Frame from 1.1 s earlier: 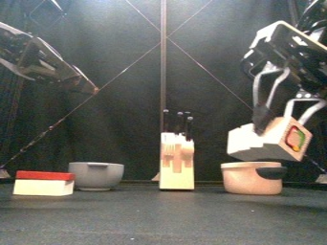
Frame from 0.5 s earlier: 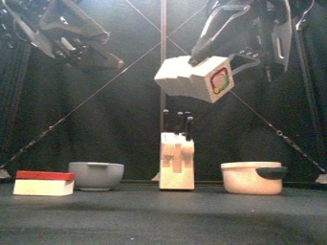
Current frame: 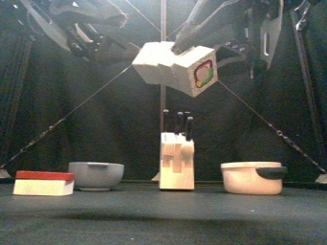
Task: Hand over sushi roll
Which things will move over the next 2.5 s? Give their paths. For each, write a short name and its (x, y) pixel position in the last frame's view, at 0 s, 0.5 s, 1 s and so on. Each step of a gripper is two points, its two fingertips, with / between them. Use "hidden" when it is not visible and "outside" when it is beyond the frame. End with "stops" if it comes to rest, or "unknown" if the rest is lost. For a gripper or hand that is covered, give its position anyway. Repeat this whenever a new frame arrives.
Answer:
white wooden toy sushi roll: (175, 68) (172, 66) (172, 65) (170, 64) (169, 64) (169, 66)
left gripper: (125, 20)/(143, 54) (144, 35)/(143, 66) (151, 41)/(144, 71) (148, 30)/(143, 75) (153, 34)/(148, 81) (159, 46)/(153, 85)
right gripper: (174, 52)/(194, 68) (171, 48)/(191, 66) (170, 46)/(190, 65) (169, 45)/(189, 64) (168, 46)/(188, 66) (167, 48)/(188, 67)

